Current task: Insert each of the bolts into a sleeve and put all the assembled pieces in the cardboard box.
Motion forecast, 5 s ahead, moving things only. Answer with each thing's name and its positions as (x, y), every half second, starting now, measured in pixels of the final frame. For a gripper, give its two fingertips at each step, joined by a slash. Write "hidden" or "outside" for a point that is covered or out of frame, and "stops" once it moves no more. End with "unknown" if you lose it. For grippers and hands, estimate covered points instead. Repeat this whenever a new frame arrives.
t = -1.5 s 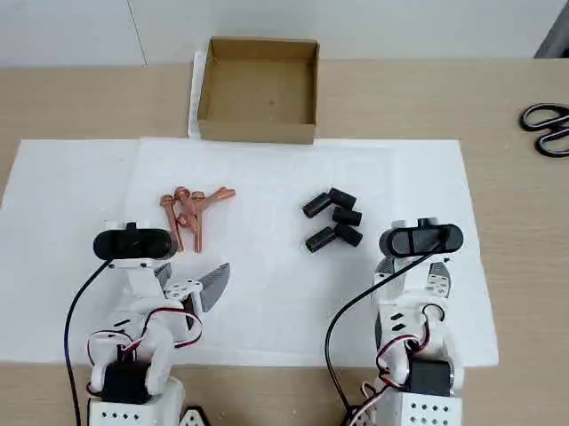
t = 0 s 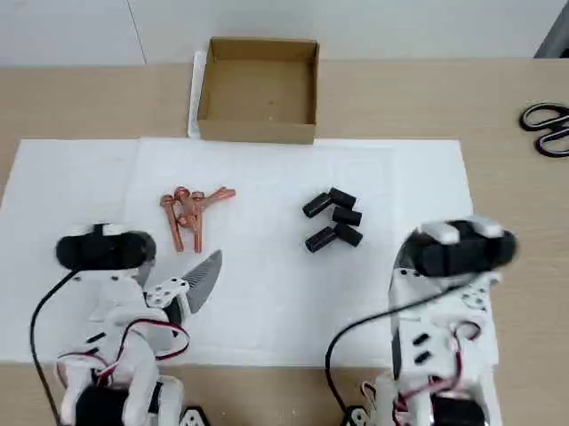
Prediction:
black sleeve: (349, 234) (349, 234) (349, 234) (349, 234) hidden (349, 234) (348, 235) (347, 236) (346, 238) (345, 243) (345, 245)
left gripper: (153, 253)/(220, 249) (130, 231)/(203, 225) (116, 214)/(199, 210) (118, 231)/(183, 214) (110, 236)/(175, 219) stops
right gripper: (416, 230)/(472, 233) (430, 207)/(494, 211) (417, 188)/(481, 192) (382, 227)/(409, 196) (343, 242)/(360, 210) (338, 247)/(352, 217) (339, 249)/(353, 220) (339, 247)/(353, 220) (339, 248)/(354, 223) (342, 256)/(353, 232) (342, 257)/(351, 236)

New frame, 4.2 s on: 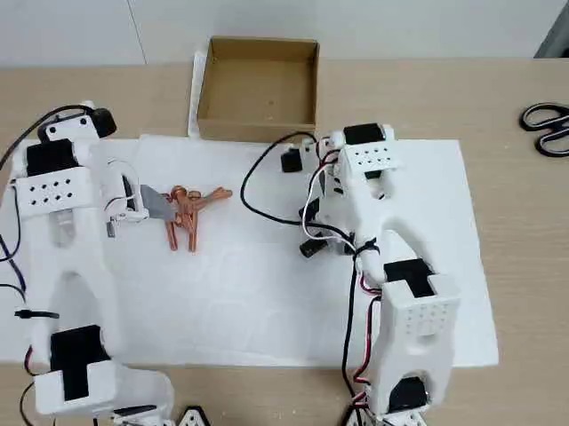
black sleeve: (345, 241) (345, 245) (345, 246) (344, 246) (343, 245) (347, 234) (357, 210) (362, 213) stops
left gripper: (111, 237)/(175, 220) (111, 237)/(175, 220) (111, 237)/(175, 220) (111, 237)/(175, 220) (111, 237)/(175, 220) (111, 237)/(175, 220) (121, 234)/(182, 223) (129, 228)/(183, 226) (124, 226)/(171, 220) (137, 226)/(179, 214) (142, 224)/(173, 216)
right gripper: (340, 254)/(354, 226) (342, 257)/(352, 235) (342, 256)/(350, 237) (341, 256)/(349, 237) (340, 255)/(349, 236) (342, 243)/(352, 225) (352, 218)/(362, 202) (357, 221)/(367, 205) stops

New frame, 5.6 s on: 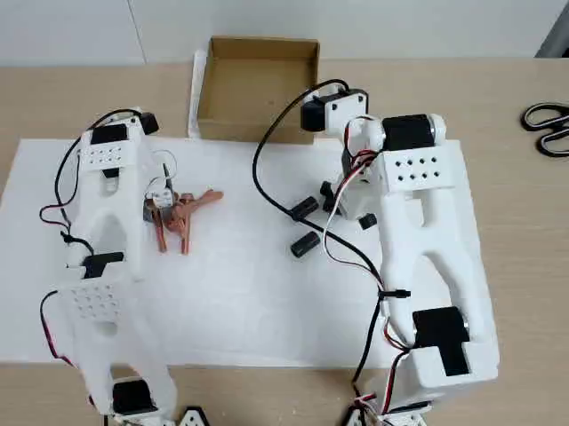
copper bolt: (157, 222) (160, 218) (157, 214) (138, 170) (125, 148) (148, 145) (204, 147) (259, 162) (285, 181) (294, 190) (300, 200)
copper bolt: (198, 203) (199, 204) (213, 221) (254, 225) (257, 225) (258, 225) (259, 225) hidden hidden hidden hidden
black sleeve: (362, 216) (362, 216) (362, 216) (370, 203) (364, 220) hidden hidden hidden hidden hidden hidden
left gripper: (148, 221)/(167, 218) (153, 217)/(169, 213) (150, 212)/(165, 209) (130, 165)/(146, 162) (116, 148)/(136, 147) (142, 147)/(161, 143) (199, 150)/(218, 146) (253, 165)/(273, 163) (279, 182)/(298, 183) (287, 191)/(307, 193) (293, 201)/(312, 202)
right gripper: (357, 223)/(367, 208) (357, 223)/(367, 208) (357, 223)/(367, 208) (361, 211)/(378, 196) (354, 227)/(374, 213) (330, 241)/(350, 230) (302, 250)/(323, 242) (291, 250)/(312, 242) stops

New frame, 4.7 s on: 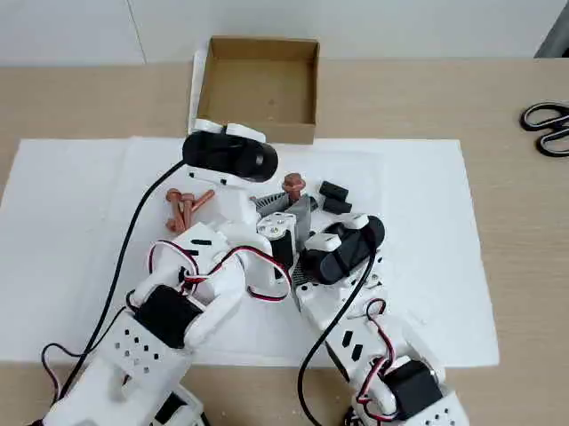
copper bolt: (294, 192) (301, 206) (300, 220) (301, 232) (302, 246) hidden hidden hidden hidden hidden hidden
left gripper: (288, 193)/(308, 194) (294, 206)/(313, 208) (293, 219)/(312, 223) (294, 229)/(315, 235) (290, 233)/(318, 250) (236, 220)/(277, 233) (182, 206)/(236, 215) stops
right gripper: (293, 251)/(314, 243) (294, 251)/(315, 243) (294, 251)/(315, 243) (294, 251)/(315, 243) (294, 251)/(315, 243) (335, 213)/(356, 205) (375, 174)/(397, 168) (312, 65)/(332, 60) (288, 72)/(306, 67) (276, 85)/(295, 80) (269, 70)/(308, 58)

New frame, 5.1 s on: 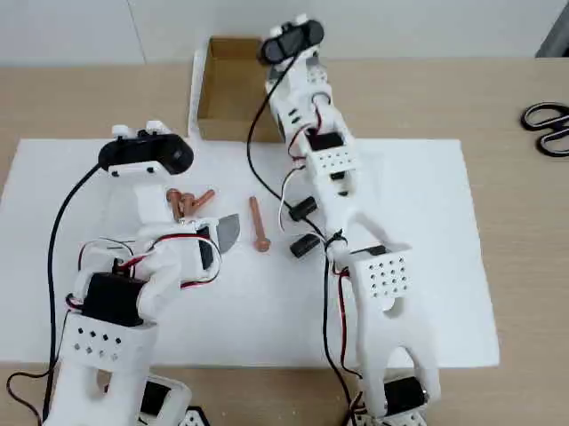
black sleeve: (305, 244) (305, 244) (305, 244) (305, 244) (305, 244) (305, 244) (305, 244) (304, 244) (314, 236) (328, 226) (333, 234)
right gripper: (269, 67)/(310, 54) (292, 27)/(342, 17) (321, 81)/(372, 69) (335, 141)/(383, 135) (309, 198)/(349, 204) (299, 214)/(335, 236) (287, 228)/(319, 251) (288, 234)/(315, 254) (301, 230)/(325, 240) (316, 226)/(339, 224) (322, 236)/(343, 230)

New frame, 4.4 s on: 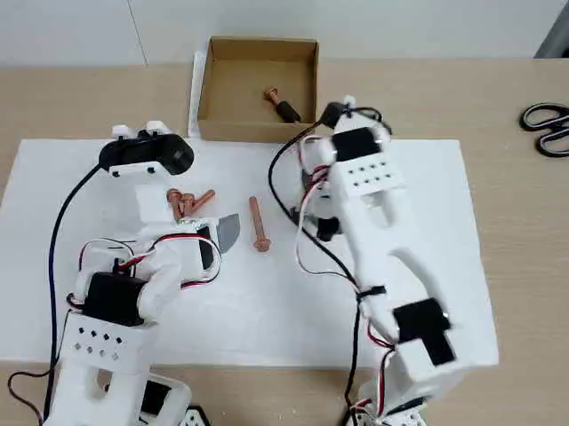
black sleeve: (327, 225) (332, 233) (337, 241) (343, 240) (350, 233) (365, 223) (374, 217) stops
left gripper: (184, 206)/(238, 213) (184, 208)/(238, 216) (183, 210)/(238, 219) (181, 211)/(236, 220) (179, 211)/(235, 219) (151, 214)/(201, 210) (136, 215)/(179, 204) (140, 215)/(176, 204) (148, 222)/(182, 210) (156, 217)/(187, 204) (159, 216)/(189, 204)
right gripper: (316, 225)/(339, 224) (322, 235)/(342, 230) (327, 245)/(346, 235) (334, 245)/(352, 233) (341, 238)/(359, 225) (356, 227)/(374, 215) (365, 221)/(383, 210) stops

